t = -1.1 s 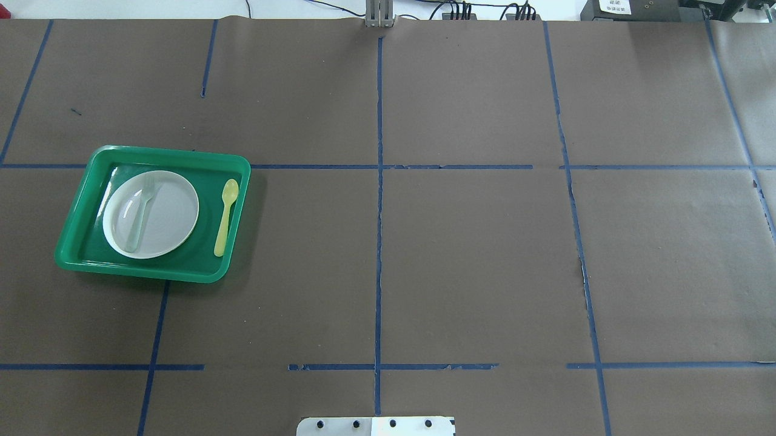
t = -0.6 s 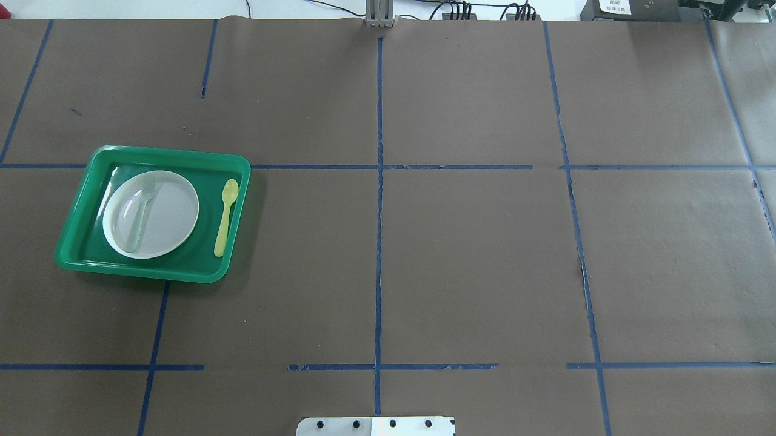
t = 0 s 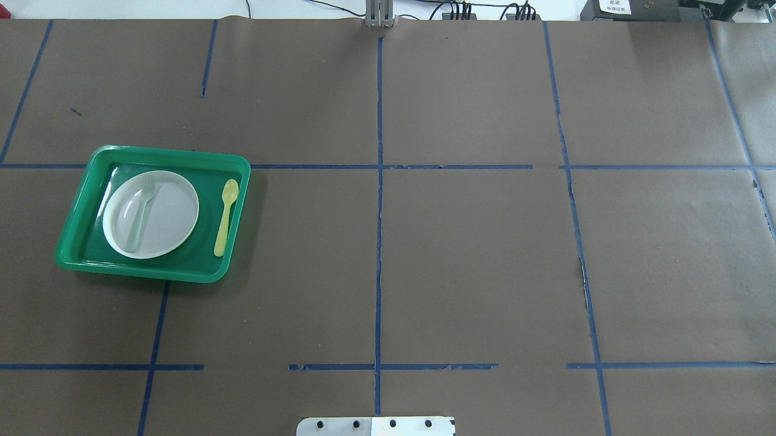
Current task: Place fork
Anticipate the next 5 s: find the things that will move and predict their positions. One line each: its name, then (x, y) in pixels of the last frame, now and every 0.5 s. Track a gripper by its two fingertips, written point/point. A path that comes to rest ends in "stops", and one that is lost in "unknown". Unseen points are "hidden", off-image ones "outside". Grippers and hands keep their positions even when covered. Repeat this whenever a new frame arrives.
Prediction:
robot's left gripper: outside outside (29, 179)/(73, 185) (83, 199)/(126, 204) (109, 215)/(151, 220) (113, 221)/(153, 227) (120, 225)/(150, 229) (120, 227)/(147, 230) (125, 229)/(151, 233) (130, 231)/(149, 234) (135, 230)/(145, 231)

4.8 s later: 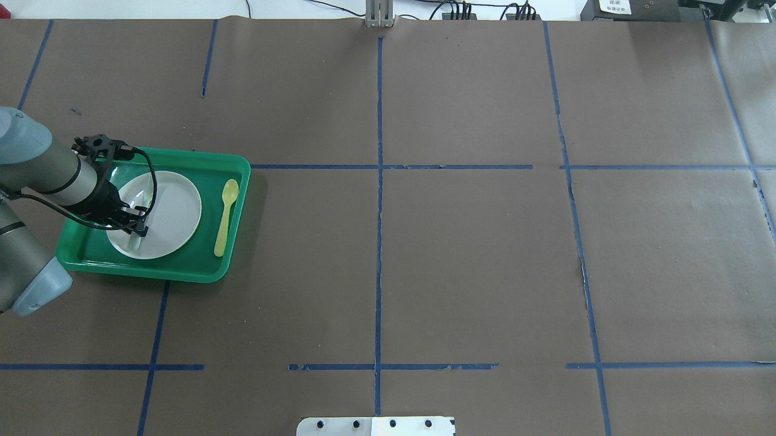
pale translucent plastic fork: (142, 214) (121, 191) (100, 169) (83, 182) (83, 190) (90, 200) (99, 205) (104, 208) stops
robot's left gripper: (136, 231)/(146, 232) (126, 216)/(136, 217) (93, 191)/(104, 191) (76, 203)/(86, 204) (76, 211)/(86, 212) (82, 220)/(92, 220) (78, 220)/(100, 222) (60, 213)/(102, 216) outside/(33, 170) outside outside

